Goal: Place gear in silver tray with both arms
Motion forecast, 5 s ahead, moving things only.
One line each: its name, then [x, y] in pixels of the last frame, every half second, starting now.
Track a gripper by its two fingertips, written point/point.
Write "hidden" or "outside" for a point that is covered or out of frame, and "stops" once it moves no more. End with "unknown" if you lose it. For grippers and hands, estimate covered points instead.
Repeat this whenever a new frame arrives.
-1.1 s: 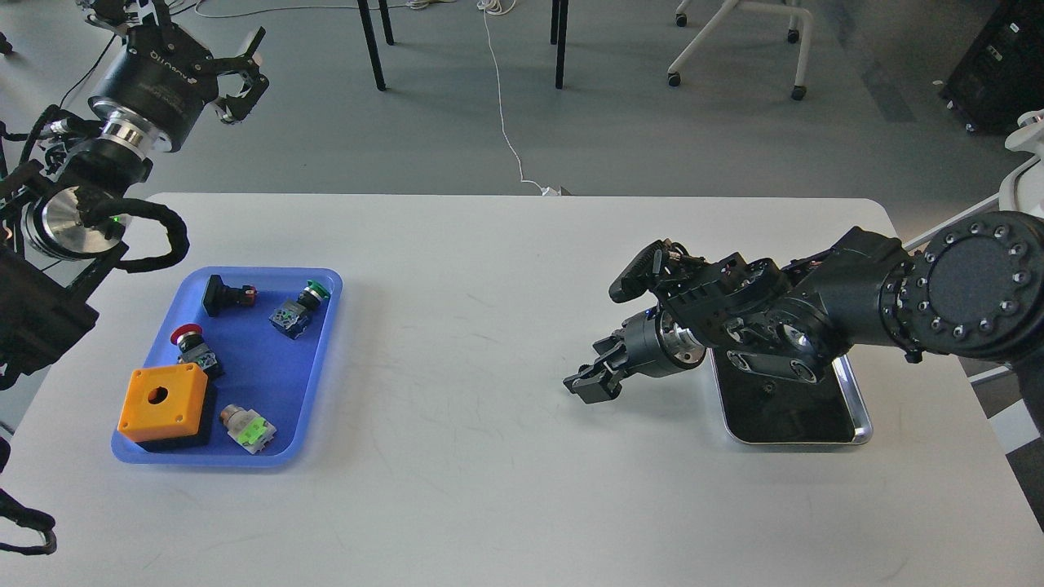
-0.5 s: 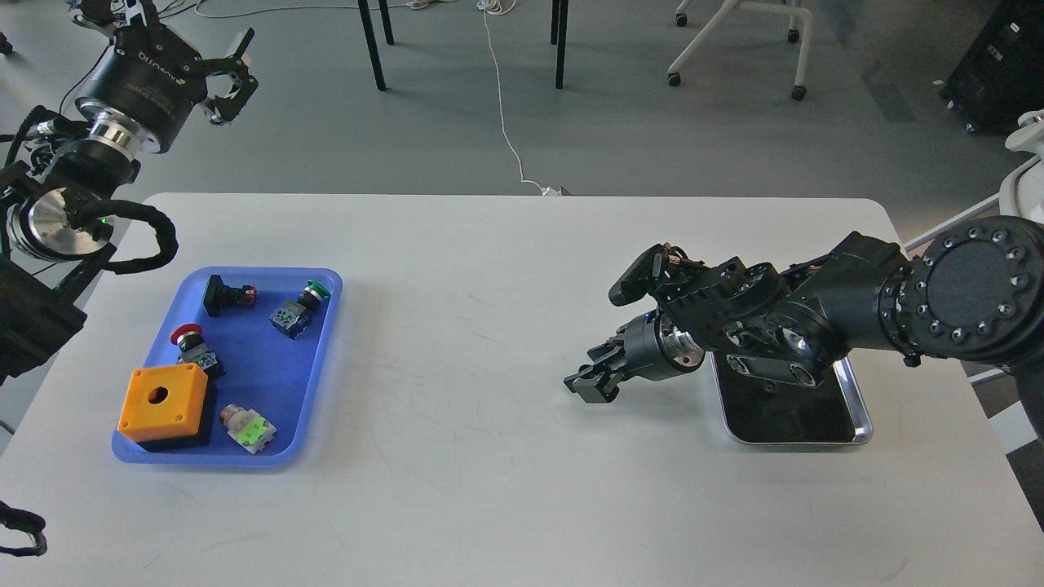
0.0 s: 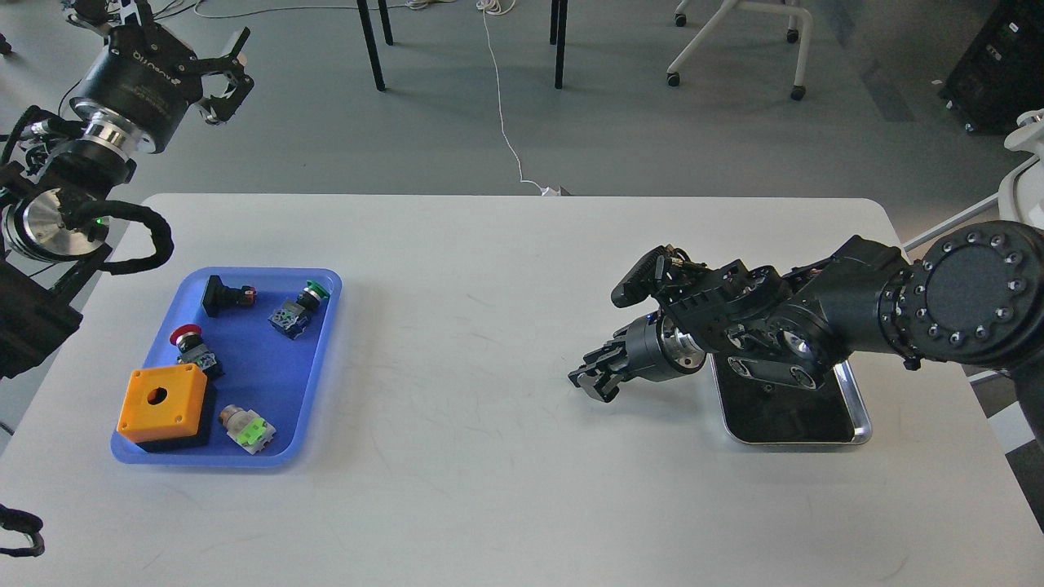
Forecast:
small black gear: [582, 388] [582, 372] [628, 343] [702, 341] [776, 339] stops
robot's left gripper: outside/[237, 29] outside/[232, 29] outside/[234, 25] outside/[237, 24] outside/[251, 29] outside/[255, 30] outside/[250, 28] outside/[246, 35] outside/[313, 35] outside/[333, 48] [272, 25]/[341, 79]
robot's right gripper: [579, 382]/[588, 371] [579, 365]/[586, 357] [594, 302]/[601, 293] [764, 316]/[773, 309] [768, 344]/[781, 335] [760, 349]/[791, 328] [732, 211]/[782, 195] outside outside outside outside/[763, 25]

